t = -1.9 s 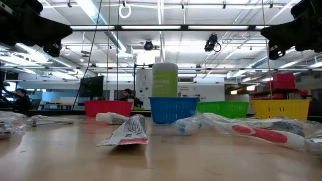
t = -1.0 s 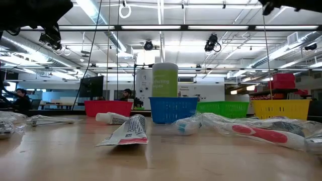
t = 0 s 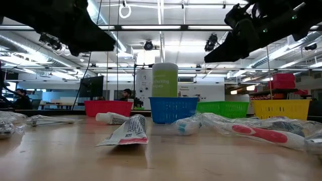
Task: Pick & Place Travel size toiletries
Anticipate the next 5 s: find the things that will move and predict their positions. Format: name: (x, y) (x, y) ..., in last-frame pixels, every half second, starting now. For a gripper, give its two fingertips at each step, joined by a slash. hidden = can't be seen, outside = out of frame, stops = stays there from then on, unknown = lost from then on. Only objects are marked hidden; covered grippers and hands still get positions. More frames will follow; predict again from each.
white toothpaste tube: (116, 119) (117, 119) (118, 119) (119, 119) (119, 119) (124, 115) (117, 100) (111, 85) (106, 83) (106, 94) hidden
robot's left gripper: (115, 49)/(116, 44) (124, 90)/(128, 87) (117, 117)/(121, 117) (124, 110)/(129, 108) (118, 116)/(122, 114) (109, 123)/(109, 125) (115, 119)/(115, 120) (111, 86)/(113, 86) (99, 85)/(101, 86) (99, 102)/(100, 104) (99, 107)/(100, 110)
robot's right gripper: (204, 59)/(204, 61) (205, 65)/(204, 69) stops

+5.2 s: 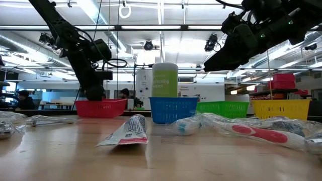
wrapped green toothbrush: (8, 118) (8, 118) (8, 118) (8, 118) (8, 118) (8, 118) (7, 118) (6, 118) (20, 112) (74, 84) (145, 59)
robot's left gripper: (100, 106)/(102, 109) (111, 87)/(113, 88) (109, 66)/(112, 63) (85, 64)/(88, 56) (39, 65)/(48, 56) outside/(8, 98) outside/(0, 125) outside (9, 126)/(13, 126) (89, 80)/(91, 80) (155, 51)/(156, 50)
robot's right gripper: (204, 65)/(204, 70) (206, 69)/(206, 74) (207, 70)/(207, 74) (206, 69)/(207, 74) (206, 69)/(207, 74) (206, 69)/(206, 74) (206, 69)/(207, 74) (206, 69)/(207, 74) (206, 69)/(207, 74) (206, 69)/(207, 74) (220, 86)/(220, 91)

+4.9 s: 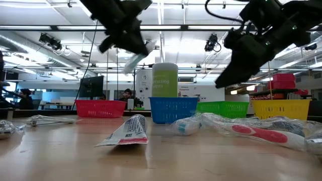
wrapped green toothbrush: (138, 57) (171, 64) (176, 91) hidden hidden hidden hidden hidden hidden hidden hidden
dark disposable razor: (269, 126) (269, 126) (269, 126) (269, 126) (269, 126) (269, 126) (269, 126) (269, 126) (268, 126) (265, 125) (263, 125)
robot's left gripper: (147, 56)/(149, 55) (177, 61)/(179, 60) (177, 93)/(179, 93) (174, 98)/(178, 97) (174, 83)/(179, 81) (148, 51)/(152, 48) (128, 50)/(131, 46) (125, 55)/(127, 51) stops
robot's right gripper: (216, 83)/(216, 87) (223, 84)/(222, 90) (223, 84)/(222, 91) (223, 84)/(222, 90) (227, 81)/(225, 89) (229, 44)/(227, 55) (228, 97)/(232, 101) (223, 123)/(229, 124) (227, 128)/(230, 128) (222, 100)/(223, 101) (224, 82)/(224, 84)

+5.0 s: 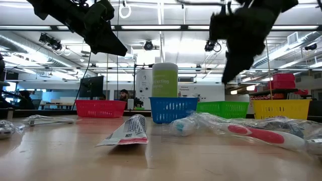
dark disposable razor: (263, 125) (263, 125) (252, 124) (226, 83) (215, 79) (214, 102) hidden hidden hidden hidden hidden
robot's right gripper: (224, 82)/(224, 84) (235, 132)/(234, 130) (234, 131)/(234, 131) (216, 77)/(216, 78) (211, 78)/(212, 78) (214, 106)/(215, 105) (214, 109)/(217, 108) (212, 90)/(216, 89) (219, 76)/(219, 78) (234, 65)/(229, 74) (272, 54)/(257, 67)

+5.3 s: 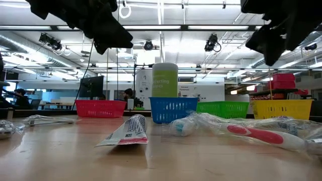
wrapped red toothbrush: (253, 132) (253, 132) (253, 132) (253, 132) (253, 132) (258, 132) (258, 132) (244, 127) (221, 111) (213, 109) (208, 108)
clear packet of cotton swabs: (316, 142) (316, 142) (316, 142) (316, 141) (315, 141) (315, 141) (314, 141) (303, 132) (232, 89) (216, 88) (204, 90)
robot's left gripper: (132, 45)/(132, 39) (126, 41)/(124, 33) (129, 43)/(128, 36) (128, 43)/(128, 36) (128, 44)/(128, 36) (128, 44)/(128, 36) (128, 44)/(127, 36) (129, 42)/(128, 34) (146, 21)/(142, 10) (187, 73)/(187, 61) (191, 94)/(193, 83)
robot's right gripper: (291, 50)/(270, 64) (294, 36)/(266, 55) outside/(291, 81) outside/(304, 133) outside/(321, 142) outside outside outside/(320, 135) (250, 96)/(245, 95) (232, 95)/(229, 95) (215, 92)/(213, 93)

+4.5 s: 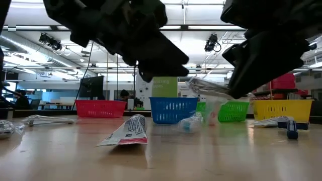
wrapped red toothbrush: (213, 109) (208, 108) (208, 108) (215, 114) (227, 123) stops
clear packet of cotton swabs: (216, 88) (204, 90) (207, 90) (208, 90) (208, 90) (207, 90) (209, 82) (221, 74) (271, 62) hidden hidden
robot's left gripper: (187, 73)/(187, 61) (191, 94)/(193, 83) (191, 91)/(192, 88) (189, 92)/(190, 88) (192, 91)/(193, 89) (193, 90)/(194, 89) (197, 85)/(198, 82) (189, 67)/(191, 60) outside (139, 6)/outside (140, 6)/outside
robot's right gripper: (232, 95)/(229, 95) (215, 92)/(213, 93) (216, 93)/(214, 94) (228, 94)/(222, 98) (208, 79)/(202, 86) (213, 92)/(206, 96) (209, 95)/(207, 95) (230, 86)/(228, 87) (266, 69)/(265, 69) (280, 106)/(281, 105) (277, 116)/(277, 115)

